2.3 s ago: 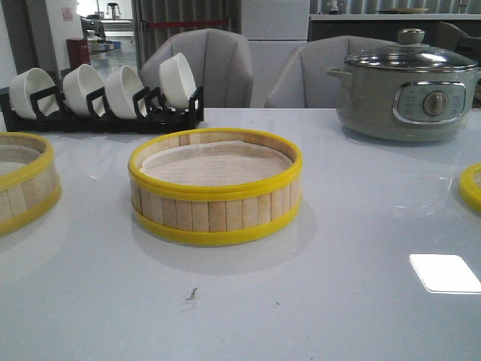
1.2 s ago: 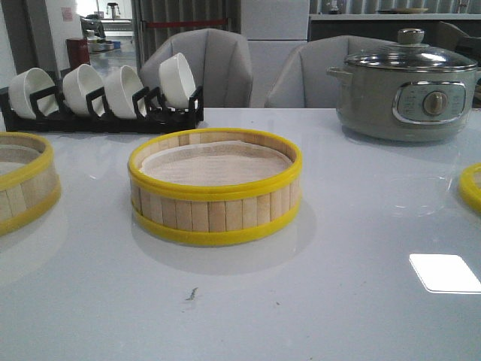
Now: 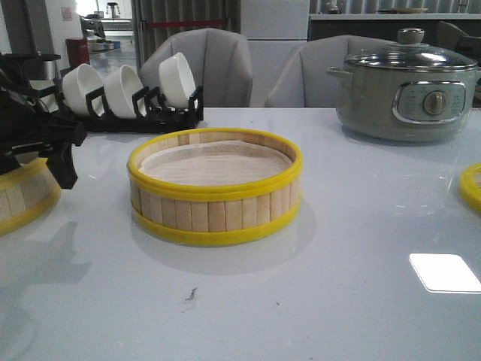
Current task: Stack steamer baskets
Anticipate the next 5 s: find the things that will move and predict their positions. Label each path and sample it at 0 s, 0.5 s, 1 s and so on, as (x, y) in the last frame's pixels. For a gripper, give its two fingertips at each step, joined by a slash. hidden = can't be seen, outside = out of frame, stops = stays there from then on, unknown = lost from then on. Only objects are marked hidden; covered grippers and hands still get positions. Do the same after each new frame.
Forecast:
bamboo steamer basket with yellow rims: (21, 182) (21, 181) (53, 133) (143, 104) (207, 133) (212, 140) stops
left gripper: (69, 188)/(18, 176) (56, 182)/(30, 174) (111, 124)/(93, 118) (226, 91)/(207, 86) (291, 130)/(272, 123) (298, 147)/(278, 140) (301, 132)/(274, 124) (308, 98)/(265, 86) outside outside outside

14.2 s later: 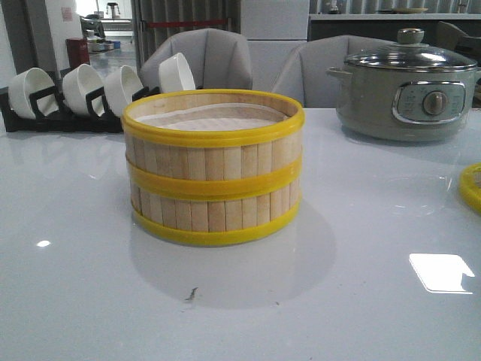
woven steamer lid with yellow rim: (473, 187) (473, 187) (473, 187) (473, 187) (473, 187) (473, 187) (473, 187) (473, 187) (463, 155) (408, 88) (312, 73)
right gripper: outside outside outside outside outside outside outside outside outside (365, 21)/(389, 21) (306, 41)/(330, 40)

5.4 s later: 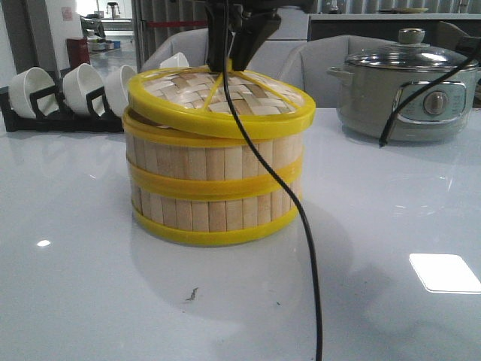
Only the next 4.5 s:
right gripper: (216, 71)/(238, 70) (211, 74)/(233, 74) (208, 77)/(229, 76) (207, 77)/(228, 76) outside outside outside outside outside outside

